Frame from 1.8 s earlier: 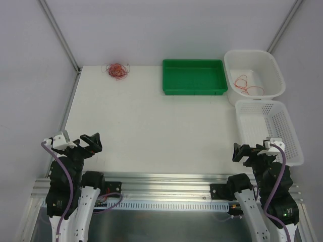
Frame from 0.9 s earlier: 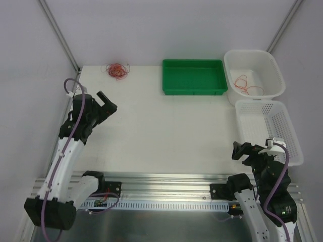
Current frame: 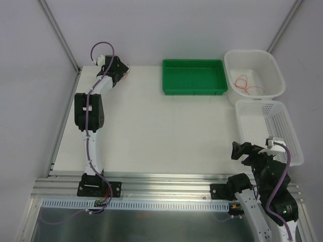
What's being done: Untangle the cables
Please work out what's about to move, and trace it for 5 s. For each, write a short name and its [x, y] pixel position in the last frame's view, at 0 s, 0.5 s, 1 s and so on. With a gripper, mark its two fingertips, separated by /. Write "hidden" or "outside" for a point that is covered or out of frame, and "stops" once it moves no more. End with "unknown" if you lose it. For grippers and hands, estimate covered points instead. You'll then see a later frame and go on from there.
tangled bundle of red and black wires: [117, 71] [119, 72] [124, 78] [148, 113] [162, 141] [162, 147] [160, 150] [161, 144] [174, 142] [177, 144] [178, 142]
single thin red wire: [117, 71] [119, 72] [124, 78] [148, 113] [162, 141] [162, 147] [160, 150] [161, 144] [173, 142] [176, 144] [169, 139]
robot's left gripper: [115, 81]/[125, 70] [114, 78]/[117, 71] [119, 82]/[119, 82] [141, 112]/[141, 112] [154, 147]/[154, 146] [152, 150]/[153, 150] [153, 154]/[154, 154] [152, 147]/[153, 147] [143, 142]/[156, 141] [164, 153]/[175, 156] [167, 153]/[167, 153]
robot's right gripper: [234, 142]/[254, 145] [234, 142]/[253, 145] [230, 143]/[249, 145] [210, 139]/[226, 136] [187, 147]/[203, 139] [168, 147]/[182, 139] [159, 149]/[169, 144] [167, 143]/[167, 143] [184, 137]/[184, 137] [182, 142]/[182, 142] [183, 142]/[183, 142]

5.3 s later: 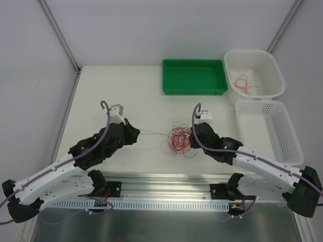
tangled bundle of red and black wires: [180, 140] [186, 147] [193, 154] [194, 156] [213, 147] [202, 144] [191, 149] stops
single thin red wire: [164, 135] [156, 141] [149, 146] [146, 141] [107, 129] [108, 118] [133, 131] [138, 135] [142, 133] [153, 122] [227, 101]
robot's left gripper: [138, 130]/[139, 130] [123, 136]/[124, 136] [115, 140]/[116, 140] [115, 135]/[116, 135] [88, 111]/[88, 111] [99, 113]/[100, 113] [125, 123]/[126, 124] [129, 125]/[129, 125] [128, 125]/[128, 125] [115, 123]/[130, 125] [113, 124]/[130, 125]
robot's right gripper: [191, 137]/[191, 137] [206, 139]/[207, 139] [199, 139]/[212, 136] [188, 152]/[197, 150] [216, 141]/[216, 141] [206, 135]/[207, 135] [174, 146]/[184, 140] [145, 142]/[153, 134] [142, 136]/[142, 136] [161, 111]/[161, 111] [237, 86]/[237, 86]

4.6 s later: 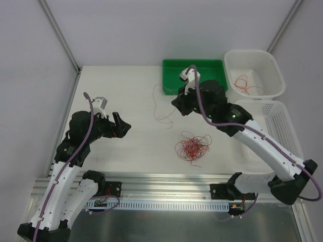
tangled bundle of red and black wires: [193, 148] [193, 148] [193, 148] [193, 148] [193, 148] [193, 148] [193, 148] [193, 148] [191, 149] [186, 151] [183, 153]
single thin red wire: [162, 109] [251, 98] hidden hidden [257, 128] [257, 136] [257, 142] stops
robot's left gripper: [115, 123]/[130, 125] [113, 124]/[129, 125] [113, 126]/[130, 126] [115, 128]/[131, 127] [116, 128]/[132, 128] [116, 128]/[133, 128] [116, 128]/[133, 128] [118, 129]/[134, 129] [121, 132]/[137, 132] [147, 143]/[162, 146] [164, 142]/[177, 149]
robot's right gripper: [172, 102]/[172, 102] [252, 89]/[252, 89] [275, 113]/[275, 113] [275, 116]/[275, 116] [273, 113]/[273, 113] [275, 114]/[275, 114] [269, 114]/[283, 125] [222, 117]/[238, 122] [196, 144]/[208, 146] [191, 149]/[191, 149] [188, 151]/[188, 151]

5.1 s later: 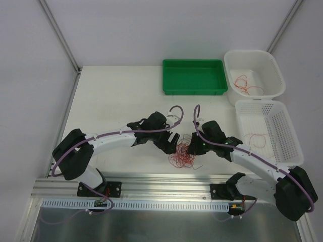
tangled bundle of red and black wires: [183, 154] [186, 153] [195, 141] [171, 138] [171, 140] [178, 138] [194, 122] [196, 140] [210, 141] [205, 141] [203, 142]
robot's left gripper: [166, 143]/[176, 151] [166, 145]/[167, 146] [131, 123]/[131, 123] [128, 126]/[129, 126] [128, 129]/[128, 129] [120, 126]/[121, 126] [114, 127]/[115, 127] [114, 126]/[115, 126] [86, 116]/[87, 116] [53, 98]/[53, 97] [106, 122]/[110, 121]
robot's right gripper: [187, 152]/[187, 152] [192, 151]/[192, 151] [206, 142]/[208, 142] [191, 140]/[203, 138] [159, 143]/[170, 137] [170, 149]/[170, 149] [199, 121]/[199, 121] [192, 138]/[192, 138] [208, 138]/[208, 138] [202, 137]/[202, 137] [191, 138]/[202, 137]

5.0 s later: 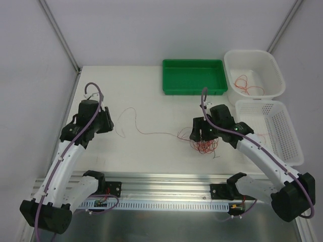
tangled bundle of red and black wires: [203, 142] [203, 142] [203, 142] [203, 142] [203, 142] [203, 142] [203, 142] [209, 138] [210, 131] [193, 125] [180, 128]
robot's left gripper: [107, 125]/[113, 124] [134, 131]/[149, 134] [165, 131]/[175, 137] [172, 130]/[177, 139] [177, 137]/[177, 138] [173, 136]/[173, 137] [156, 138]/[158, 139] [166, 126]/[174, 138] [170, 128]/[177, 140] [164, 121]/[176, 131] [166, 128]/[176, 132]
robot's right gripper: [191, 137]/[201, 135] [195, 136]/[210, 134] [203, 141]/[217, 142] [201, 142]/[215, 143] [200, 142]/[213, 143] [198, 143]/[211, 144] [199, 143]/[212, 144] [208, 144]/[213, 145] [208, 138]/[208, 138] [192, 132]/[192, 132] [178, 136]/[178, 135]

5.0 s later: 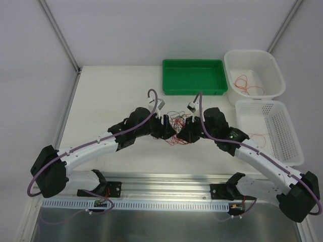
tangled bundle of red and black wires: [179, 128] [169, 127] [157, 128] [159, 133] [157, 133] [155, 133] [151, 135] [142, 133] [131, 130] [125, 124] [131, 134]
robot's left gripper: [167, 128]/[176, 132] [161, 126]/[162, 126] [148, 126]/[149, 126] [152, 131]/[152, 131] [152, 132]/[153, 132] [148, 130]/[149, 130] [138, 136]/[139, 136] [123, 134]/[123, 134] [109, 135]/[110, 134] [118, 119]/[119, 119] [120, 129]/[120, 129]
robot's right gripper: [177, 136]/[177, 136] [181, 138]/[183, 138] [186, 139]/[189, 138] [171, 138]/[177, 136] [167, 136]/[170, 135] [176, 134]/[176, 134] [204, 124]/[204, 124] [236, 105]/[236, 105] [258, 95]/[258, 95] [205, 146]/[215, 144] [168, 131]/[178, 125]

